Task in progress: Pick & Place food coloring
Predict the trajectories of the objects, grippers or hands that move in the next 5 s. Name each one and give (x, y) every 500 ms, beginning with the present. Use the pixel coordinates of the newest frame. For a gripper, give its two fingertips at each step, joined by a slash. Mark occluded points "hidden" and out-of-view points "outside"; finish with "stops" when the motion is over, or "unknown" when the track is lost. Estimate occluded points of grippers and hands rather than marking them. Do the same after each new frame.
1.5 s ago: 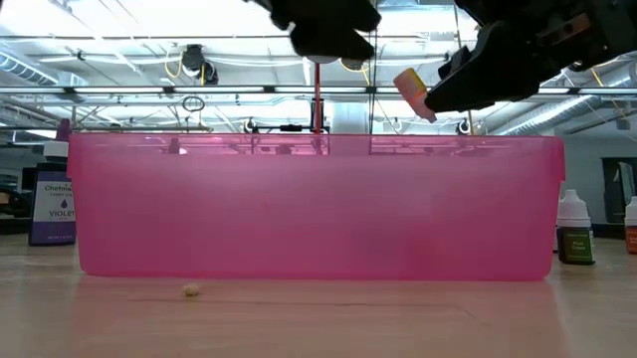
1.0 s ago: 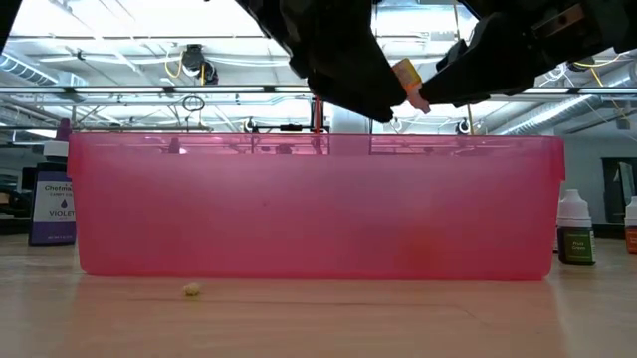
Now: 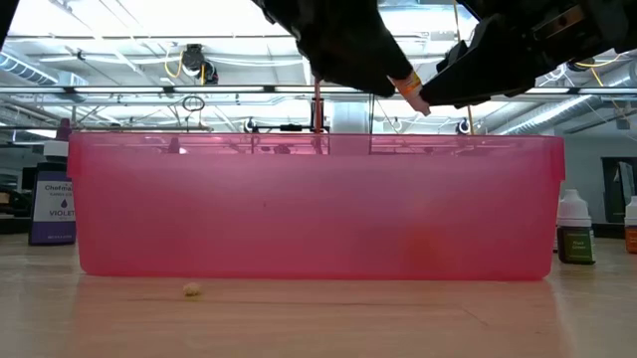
robot's left gripper: (398, 89)/(414, 72) (402, 84)/(416, 65) (369, 107)/(376, 89) (345, 77)/(350, 61) (222, 45)/(208, 12) (162, 66)/(137, 35) (148, 98)/(122, 74) stops
robot's right gripper: (411, 92)/(409, 94) (410, 94)/(409, 94) (411, 93)/(410, 94) (462, 131)/(456, 133) (462, 66)/(446, 86) (472, 108)/(464, 120) (480, 189)/(470, 187) (485, 210)/(475, 204) (542, 183)/(533, 181) (556, 189)/(548, 186) (571, 227)/(561, 223)

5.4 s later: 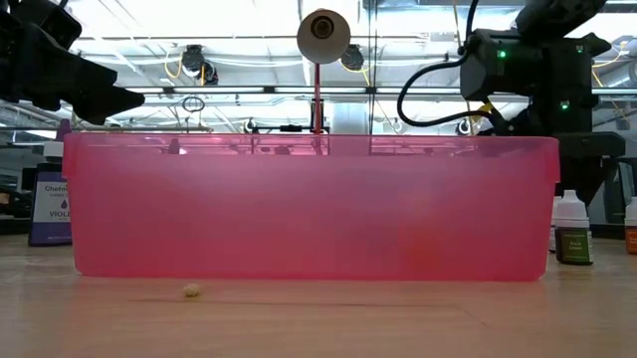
robot's right gripper: (563, 229)/(554, 224) (554, 226)/(551, 225) (456, 102)/(453, 104) (356, 105)/(351, 106) (359, 231)/(351, 227) (355, 248)/(345, 243) (363, 182)/(335, 176) (514, 10)/(475, 39) (583, 137)/(553, 140) (555, 173)/(529, 173) (567, 217)/(536, 211)

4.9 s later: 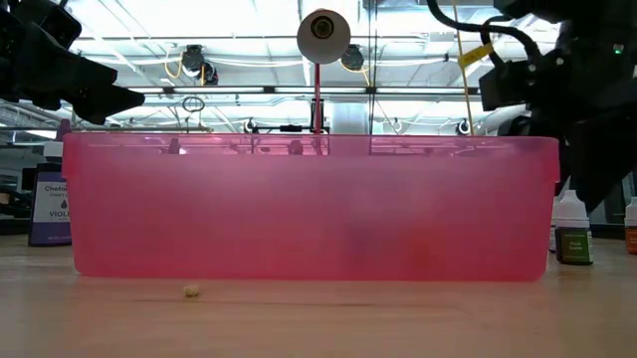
dark food coloring bottle with white cap: (558, 223) (558, 223) (553, 205) (547, 187) hidden hidden hidden hidden hidden hidden hidden
robot's right gripper: (569, 212)/(538, 207) (572, 219)/(540, 213) (562, 217)/(548, 214) (542, 182)/(536, 182) (459, 69)/(452, 72) (465, 165)/(455, 166) (455, 216)/(446, 215) (461, 191)/(437, 191) (508, 163)/(487, 160) (555, 235)/(513, 220) (547, 252)/(507, 239)

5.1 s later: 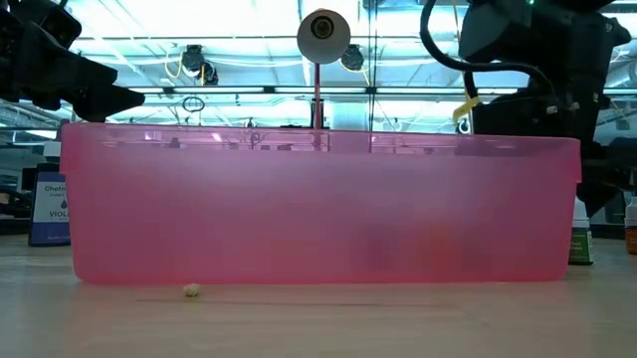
orange food coloring bottle with yellow label: hidden hidden hidden hidden hidden (456, 33) (422, 34) (380, 38) (315, 28) (289, 3) hidden
robot's left gripper: (148, 96)/(121, 75) (148, 96)/(122, 75) (148, 96)/(122, 75) (148, 96)/(122, 75) (148, 96)/(122, 75) (149, 89)/(122, 71) (152, 48)/(131, 11) (162, 80)/(149, 50) (177, 101)/(164, 71) (258, 55)/(253, 34) (328, 37)/(338, 26)
robot's right gripper: (547, 256)/(509, 244) (535, 256)/(499, 244) (533, 256)/(503, 247) (511, 244)/(503, 242) (451, 102)/(446, 104) (434, 11)/(427, 16) (414, 47)/(408, 49) (366, 13)/(359, 19) outside/(276, 1) outside outside

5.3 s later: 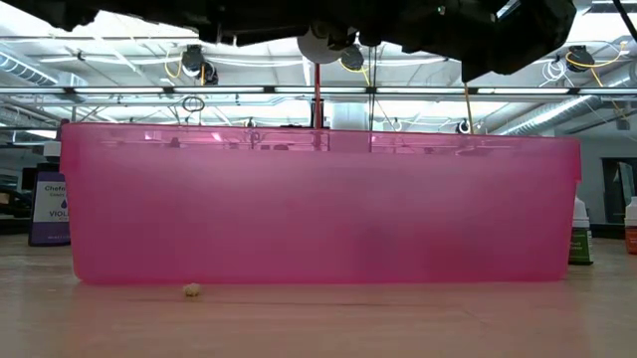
pink translucent plastic bin: (318, 205) (318, 205) (318, 205) (318, 205) (318, 205) (318, 205) (318, 205) (318, 205) (318, 205) (318, 205) (333, 205)
orange food coloring bottle with yellow label: hidden hidden (277, 17) (245, 98) hidden hidden hidden hidden hidden (404, 117) hidden
robot's left gripper: (313, 24)/(325, 13) (315, 16)/(323, 8) (300, 40)/(302, 39) (239, 143)/(240, 142) (274, 173)/(274, 174) (296, 166)/(296, 168) (296, 165)/(296, 168) (295, 166)/(295, 168) (300, 136)/(299, 140) (288, 24)/(288, 22) (258, 19)/(254, 11)
robot's right gripper: outside outside outside (294, 58)/(295, 57) (305, 86)/(302, 87) (298, 113)/(292, 112) (284, 128)/(280, 125) (283, 136)/(282, 134) (302, 147)/(300, 145) (403, 115)/(398, 116) (425, 164)/(420, 166)

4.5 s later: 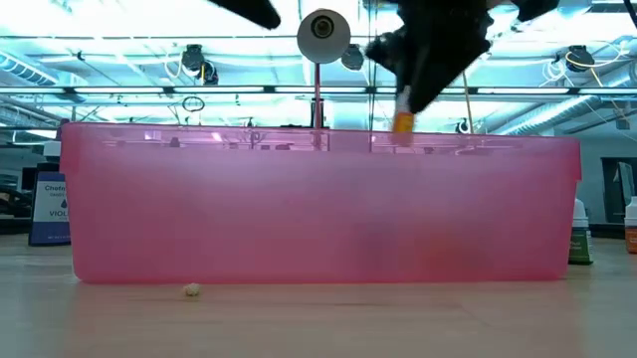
pink translucent plastic bin: (318, 205) (333, 205) (348, 206) (362, 206) stops
robot's left gripper: (288, 24)/(288, 22) (258, 19)/(254, 11) (256, 19)/(252, 11) (256, 20)/(252, 12) (255, 20)/(252, 12) (216, 51)/(215, 45) (149, 77)/(128, 57) (132, 102)/(108, 87) (142, 110)/(128, 99) (144, 95)/(130, 75) (144, 93)/(131, 73)
robot's right gripper: (403, 115)/(398, 116) (425, 164)/(420, 166) (426, 199)/(421, 200) (426, 221)/(419, 222) (430, 198)/(412, 202) (475, 45)/(460, 66) (634, 130)/(617, 139) (627, 186)/(613, 190) outside/(630, 216) outside outside

